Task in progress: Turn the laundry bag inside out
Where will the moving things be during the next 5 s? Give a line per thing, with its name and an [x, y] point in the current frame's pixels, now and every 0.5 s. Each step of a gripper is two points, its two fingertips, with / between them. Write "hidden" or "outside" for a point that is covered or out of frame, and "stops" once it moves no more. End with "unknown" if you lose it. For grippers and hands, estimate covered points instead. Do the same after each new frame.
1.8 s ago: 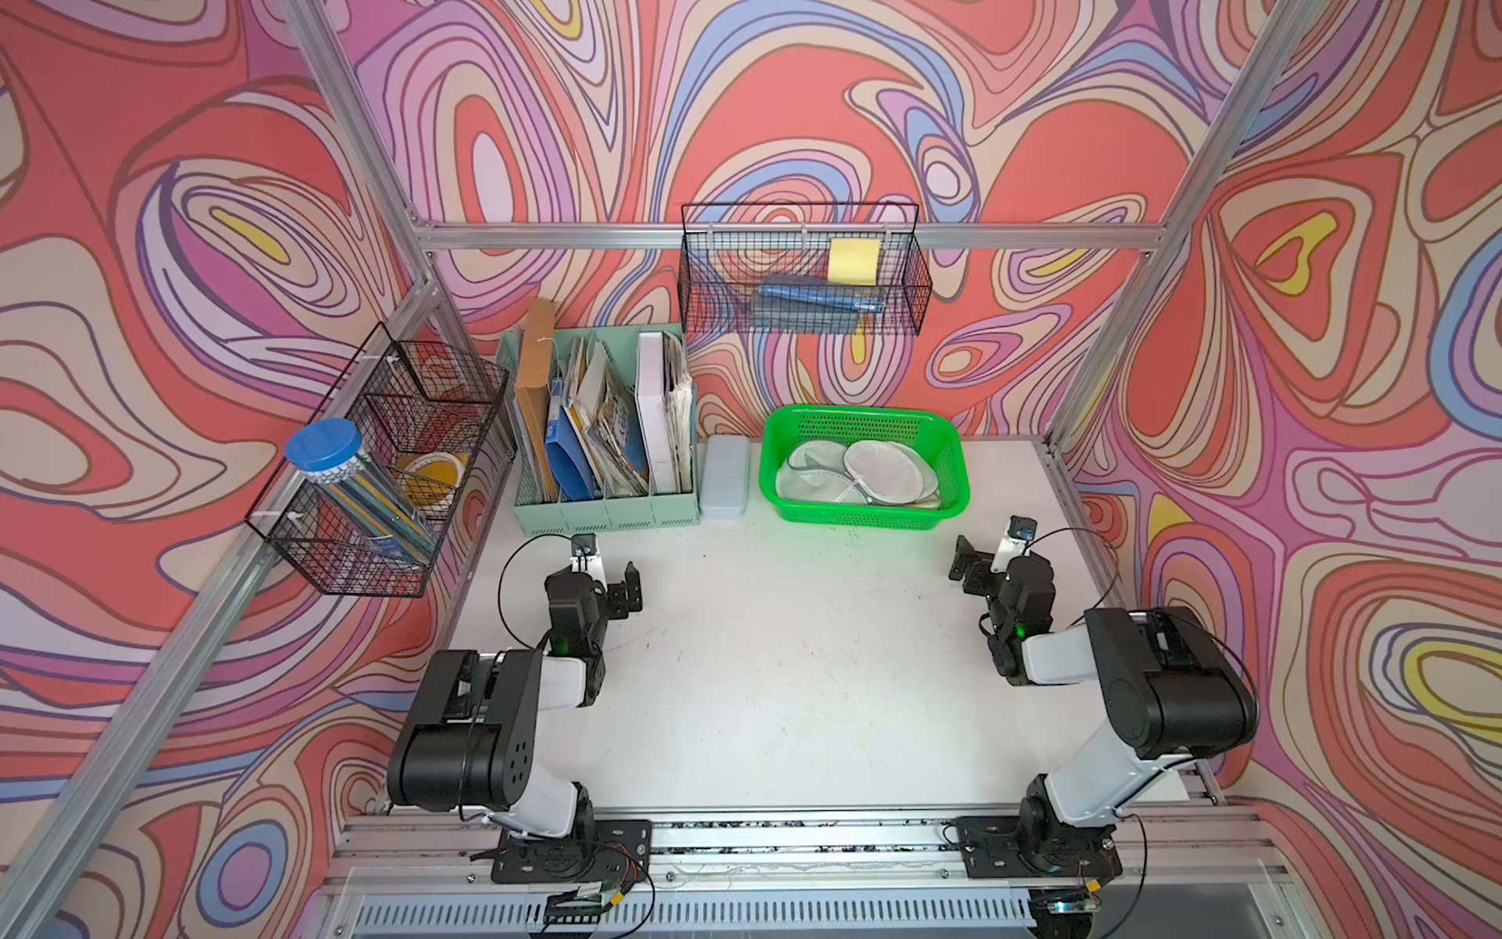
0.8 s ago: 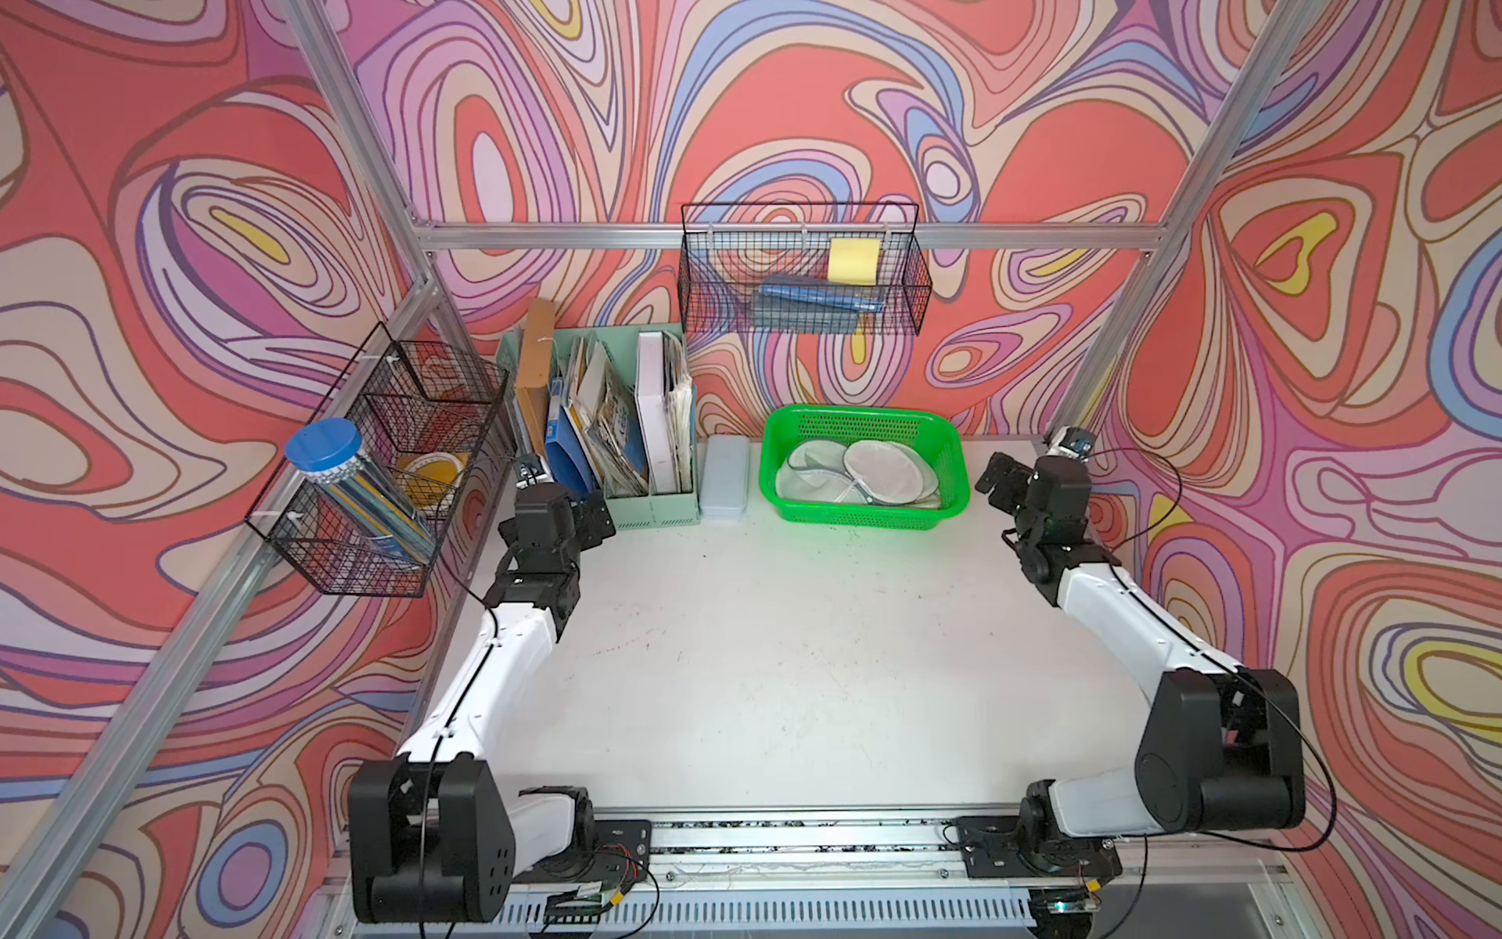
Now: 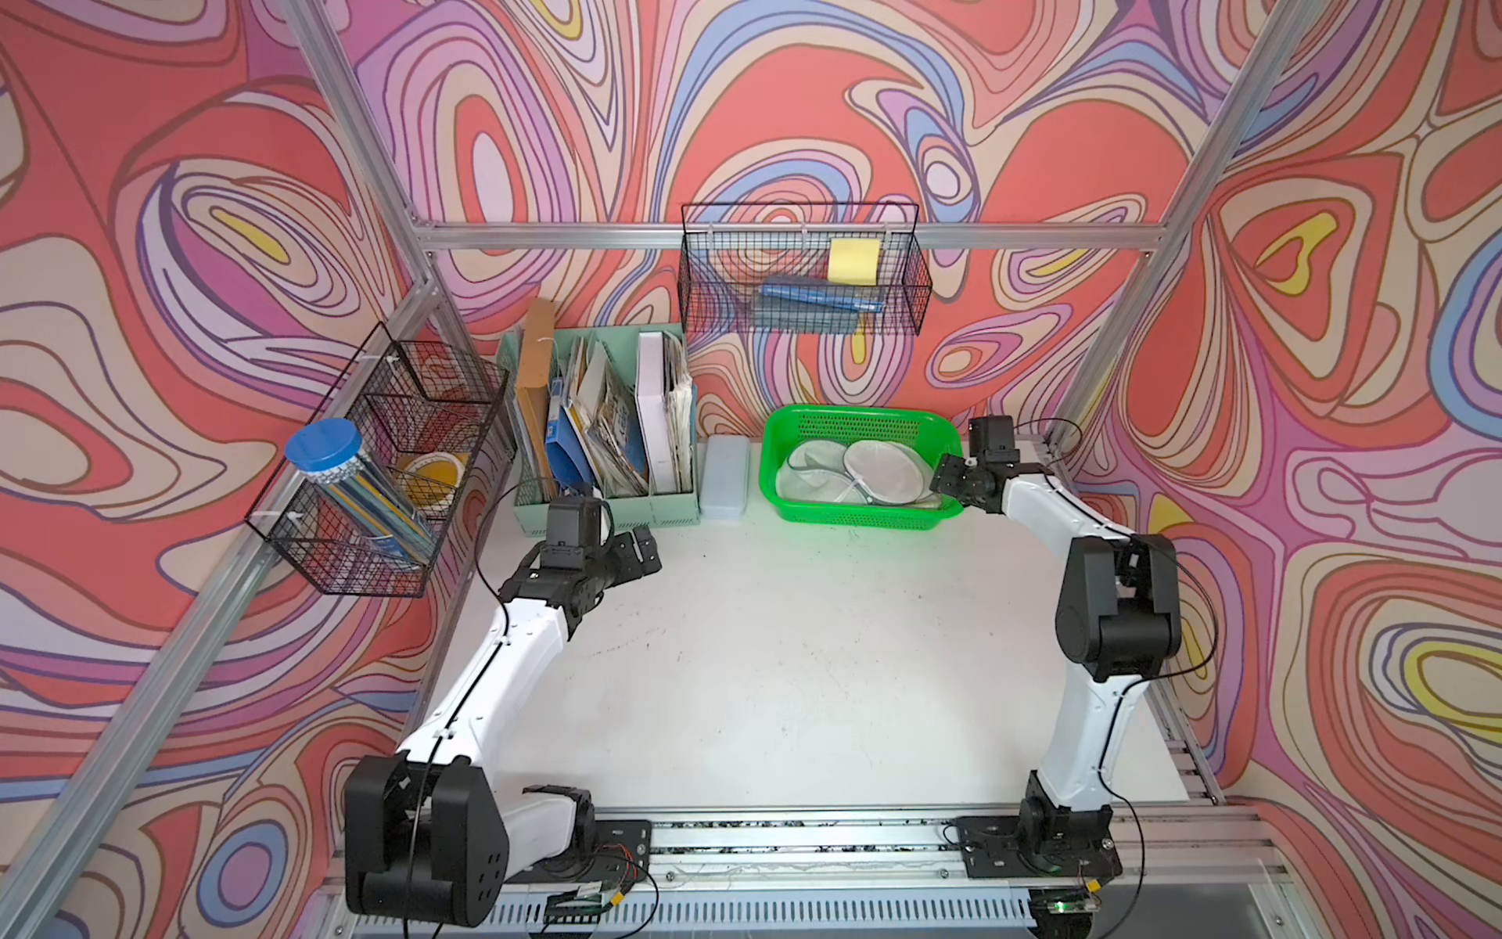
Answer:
white mesh laundry bag: [850, 474] [843, 473] [836, 472] [830, 498] [814, 540] [786, 592] [769, 616] [758, 631] [758, 627] [770, 606] [775, 591]
robot's left gripper: [601, 561]/[654, 544] [616, 556]/[667, 541] [620, 557]/[671, 543] [623, 544]/[673, 530] [625, 534]/[673, 520] [623, 547]/[672, 533] [617, 556]/[668, 542] [668, 613]/[710, 605] [687, 634]/[728, 628] [686, 591]/[731, 586] [680, 556]/[728, 550]
robot's right gripper: [937, 476]/[975, 490] [853, 458]/[893, 460] [845, 479]/[847, 479] [865, 434]/[867, 433] [818, 492]/[821, 491] [807, 544]/[810, 544] [724, 589]/[765, 575] [786, 576]/[830, 576] [799, 588]/[819, 598] [819, 546]/[821, 547] [808, 511]/[810, 511]

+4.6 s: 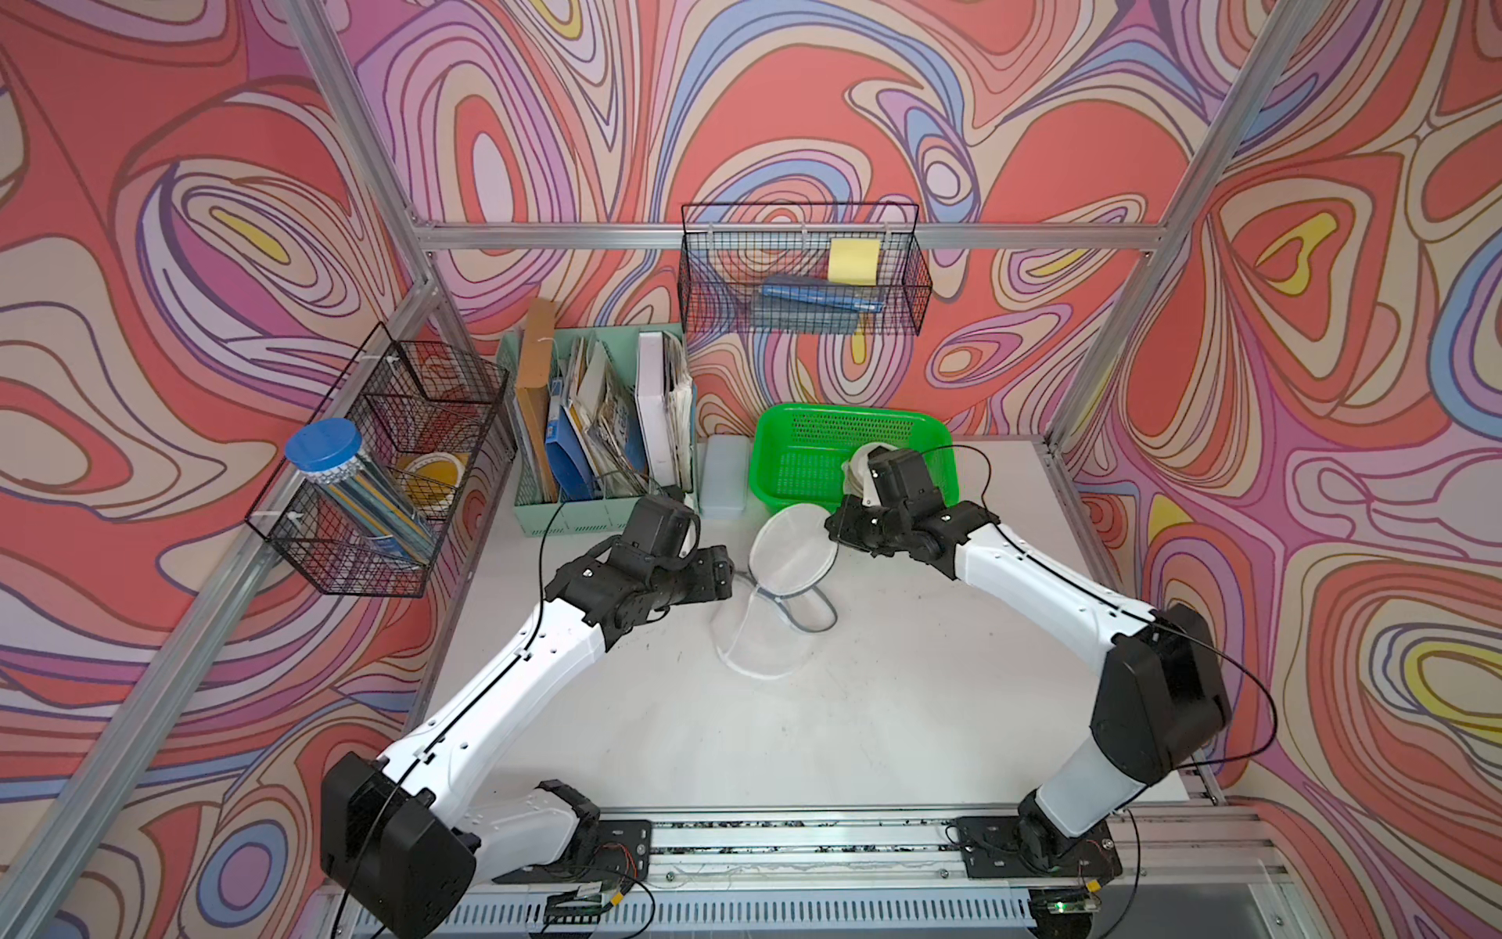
white mesh laundry bag: [777, 596] [774, 589] [721, 660] [719, 665] [718, 667] [718, 667] [718, 667] [786, 627] [801, 617] [780, 621] [790, 597]
robot's left gripper: [687, 574]/[732, 569] [671, 557]/[721, 550] [623, 566]/[680, 557] [667, 577]/[708, 566] [732, 634]/[763, 617] [757, 620]/[787, 602] [752, 631]/[765, 625] [812, 571]/[813, 571] [800, 580]/[800, 580] [787, 568]/[787, 567] [788, 567]/[789, 566]
robot's right gripper: [830, 524]/[832, 525] [787, 531]/[790, 531] [660, 599]/[697, 580] [720, 580]/[761, 565] [804, 579]/[857, 573] [824, 590]/[878, 585] [830, 586]/[885, 582] [845, 577]/[892, 578] [833, 579]/[864, 587] [816, 597]/[840, 606] [816, 600]/[817, 601]

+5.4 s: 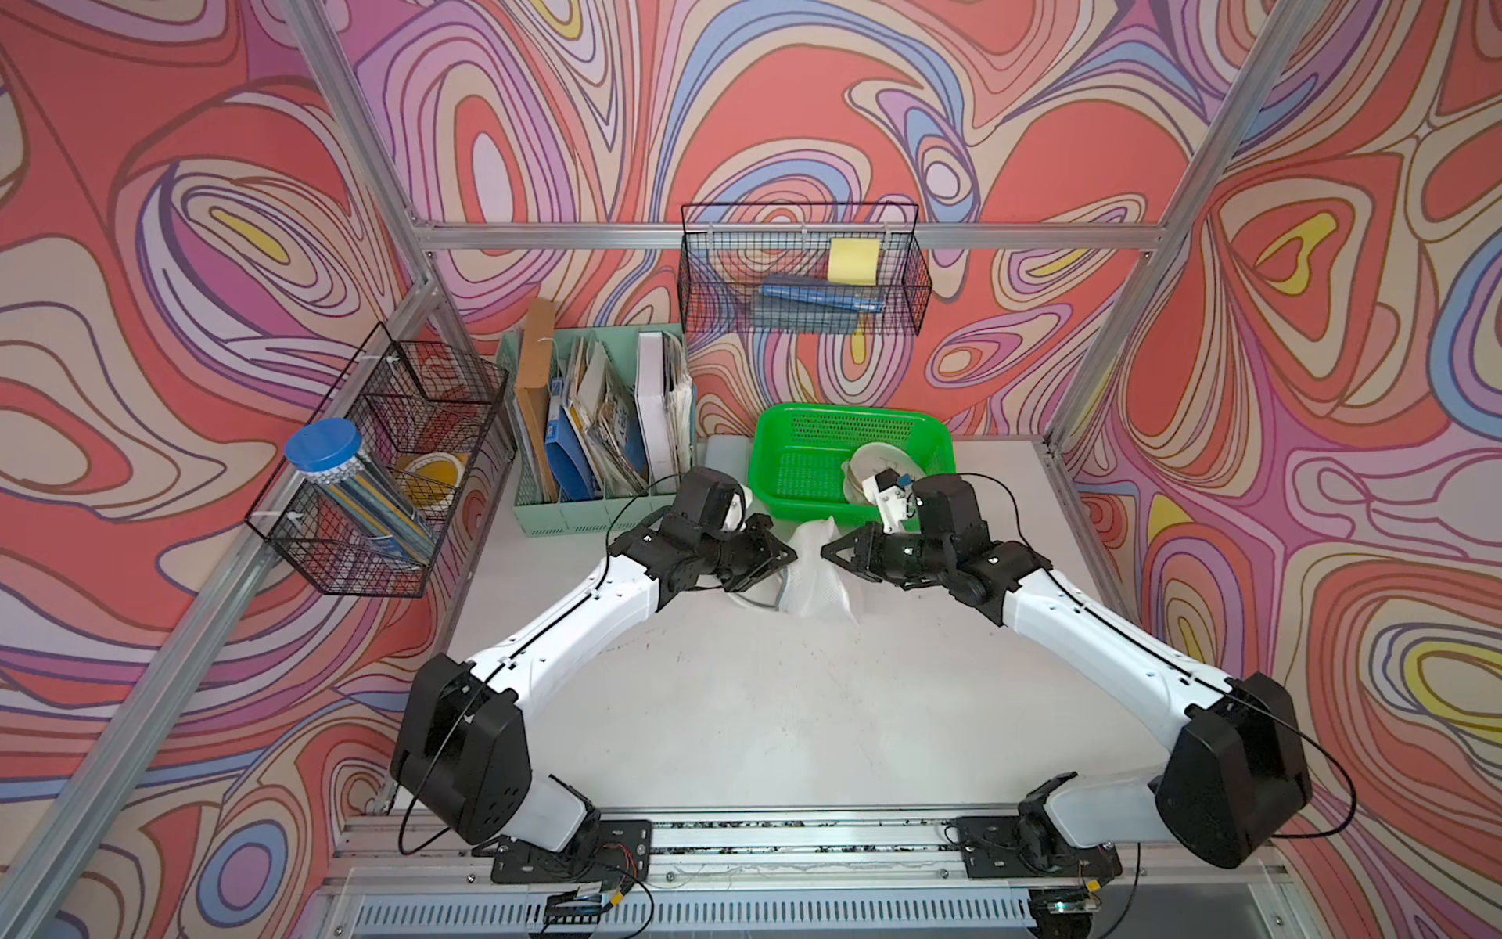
white mesh laundry bag: [805, 573] [779, 608] [765, 613] stops
robot's left gripper: [795, 558]/[795, 557] [790, 584]/[790, 583] [788, 588]/[789, 588] [789, 590]/[789, 589] [815, 594]/[815, 593] [802, 596]/[825, 584] [757, 586]/[794, 570] [711, 611]/[745, 592] [690, 644]/[713, 625] [738, 642]/[752, 632] [762, 618]/[773, 610]
robot's right gripper: [825, 552]/[826, 553] [803, 587]/[805, 588] [777, 600]/[791, 610] [793, 603]/[794, 604] [782, 611]/[783, 612] [780, 614]/[781, 615] [778, 600]/[789, 608] [767, 562]/[796, 562] [734, 619]/[761, 603] [762, 607]/[764, 606] [767, 593]/[769, 592]

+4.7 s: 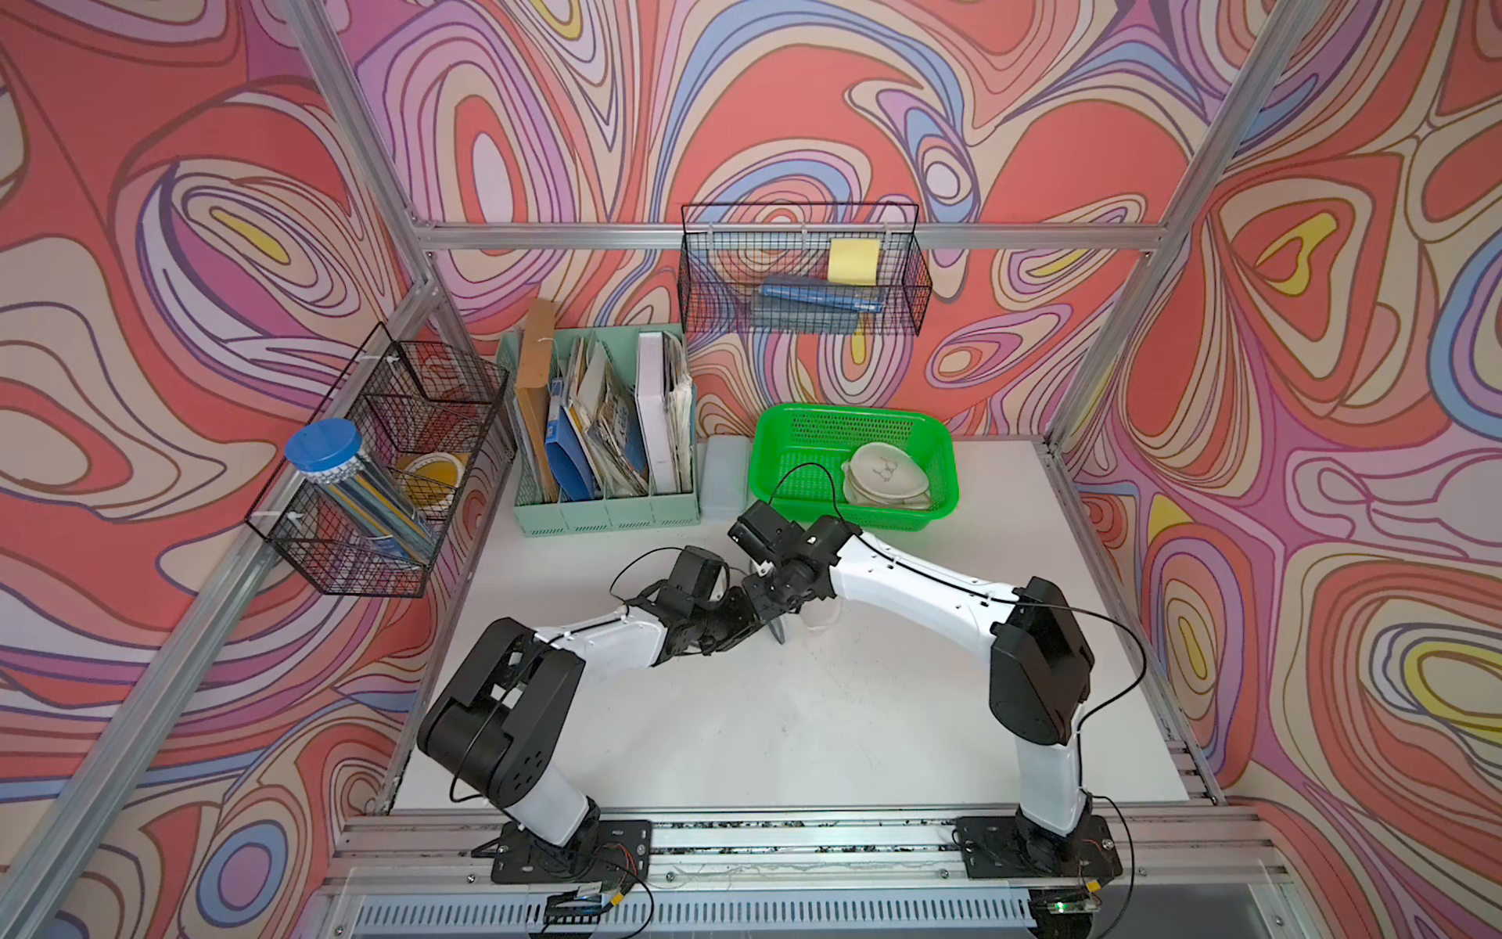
white mesh laundry bag: [765, 610] [766, 606] [767, 602] [767, 601] [765, 601] [767, 608] [766, 612] [770, 613] [776, 606] [760, 582] [755, 577]
robot's left gripper: [756, 627]/[767, 620] [766, 613]/[776, 606] [779, 596]/[780, 596] [776, 593]/[777, 593] [762, 606]/[763, 605] [766, 611]/[766, 611] [770, 623]/[771, 623] [768, 626]/[769, 626] [751, 623]/[751, 622] [753, 594]/[754, 594] [759, 590]/[760, 590]
robot's right gripper: [768, 599]/[770, 598] [766, 589]/[768, 589] [764, 589]/[767, 588] [791, 575]/[793, 574] [834, 573]/[836, 573] [798, 560]/[821, 558] [767, 552]/[790, 549] [789, 564]/[791, 564] [833, 565]/[837, 566] [803, 534]/[835, 540] [775, 592]/[790, 595]

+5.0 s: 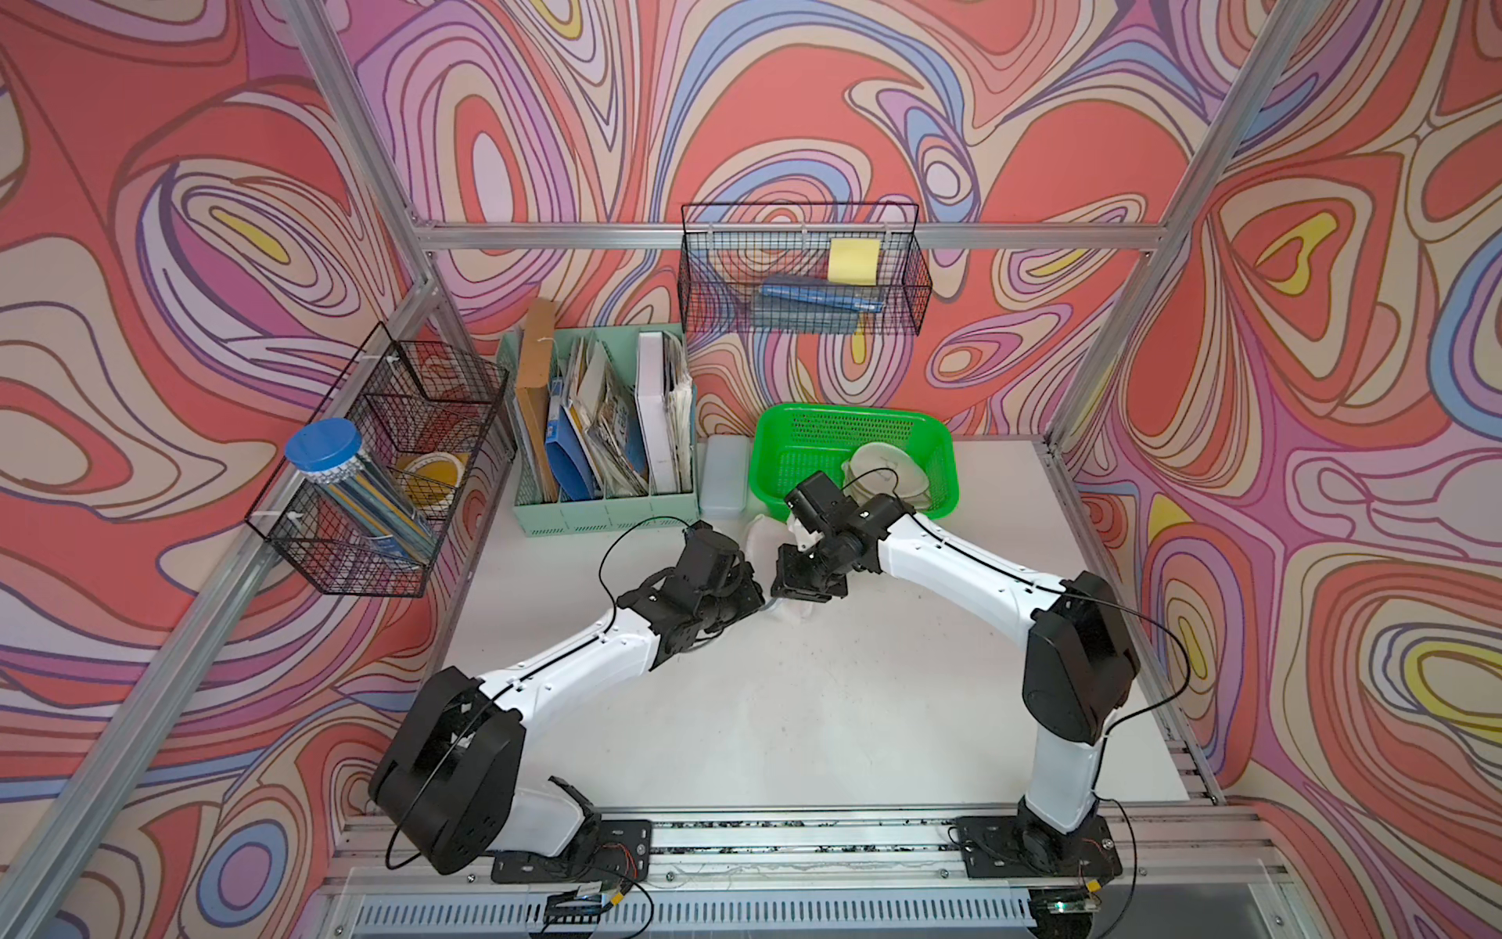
white mesh laundry bag: [756, 577] [747, 577] [737, 586] [746, 592] [792, 539] [840, 479] [787, 606] [813, 530] [810, 587] [802, 619] [796, 617]
robot's left gripper: [759, 590]/[759, 590] [749, 586]/[750, 586] [737, 571]/[737, 571] [727, 580]/[727, 579] [754, 550]/[754, 549] [800, 510]/[801, 509] [743, 621]/[744, 620] [771, 542]/[772, 541] [765, 589]/[766, 589] [748, 638]/[749, 637] [743, 640]/[744, 640]
robot's right gripper: [775, 592]/[790, 595] [786, 600]/[788, 600] [795, 601]/[798, 601] [799, 565]/[828, 562] [847, 558]/[888, 561] [869, 532]/[919, 537] [838, 594]/[880, 596] [873, 575]/[922, 584] [902, 539]/[952, 554] [859, 607]/[896, 618] [854, 604]/[855, 604]

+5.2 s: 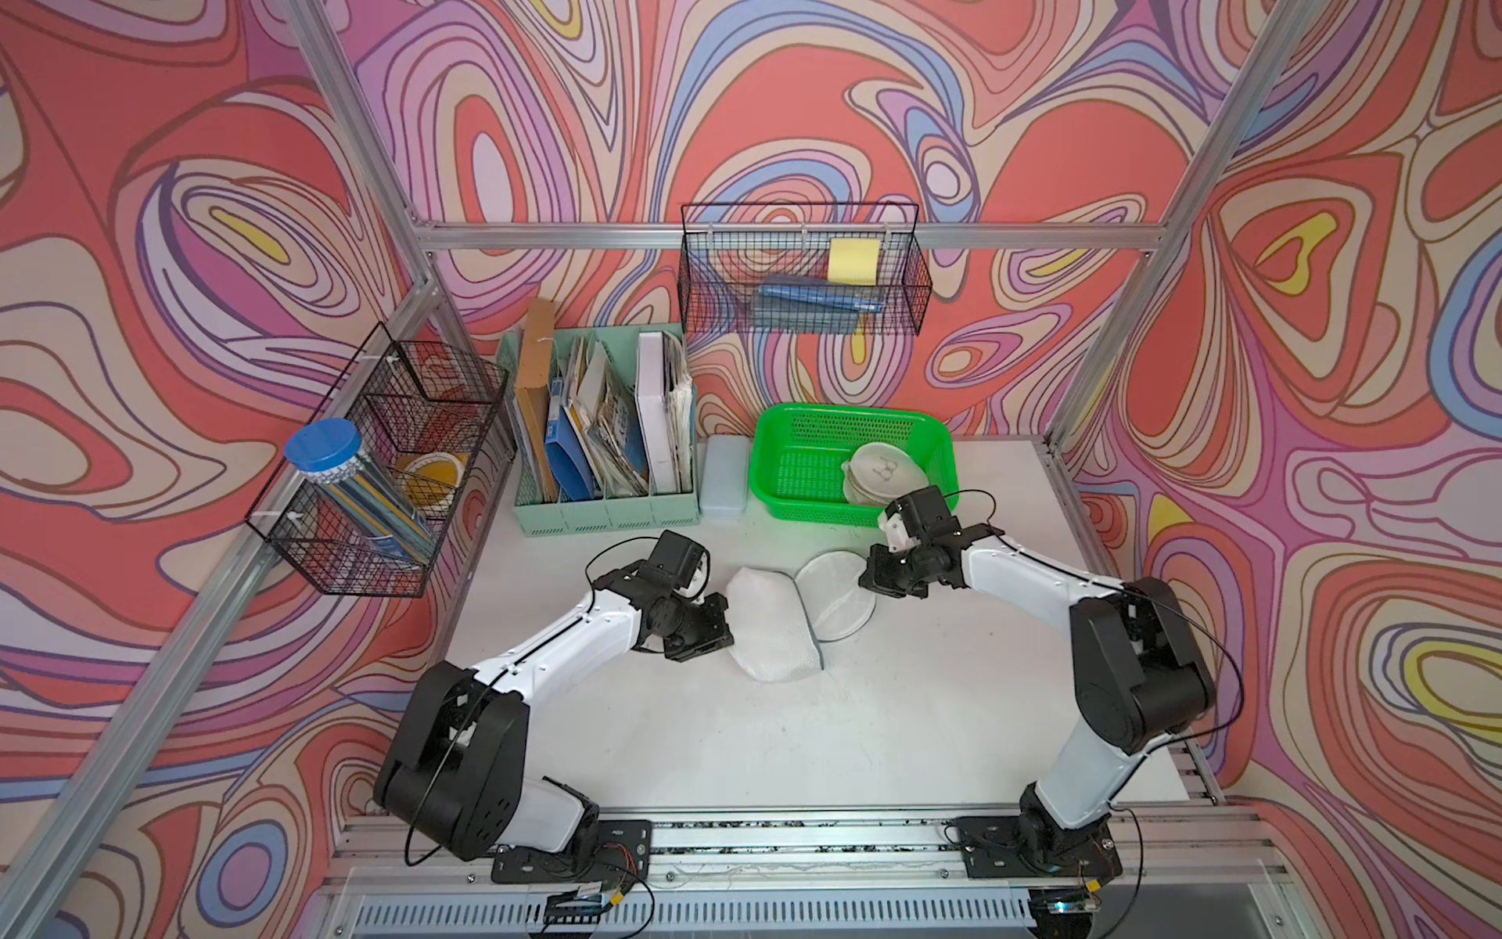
white mesh laundry bag: [793, 615] [786, 577] [776, 579] [773, 586] [765, 591] [764, 591] [763, 590] [762, 592] [756, 603] [763, 589] [770, 589]
robot's left gripper: [730, 642]/[731, 642] [727, 644]/[728, 643] [724, 650]/[730, 649] [706, 613]/[735, 601] [740, 588]/[760, 567] [742, 575]/[758, 551] [745, 566]/[760, 541] [750, 563]/[758, 549] [762, 547]/[762, 546] [768, 529]/[768, 529] [776, 531]/[777, 531]
robot's right gripper: [863, 582]/[865, 583] [840, 522]/[843, 522] [818, 516]/[821, 515] [816, 519]/[820, 518] [813, 529]/[816, 527] [813, 527]/[816, 525] [812, 530]/[815, 528] [811, 532]/[814, 530] [788, 573]/[791, 570] [748, 624]/[767, 593] [794, 580]/[819, 563]

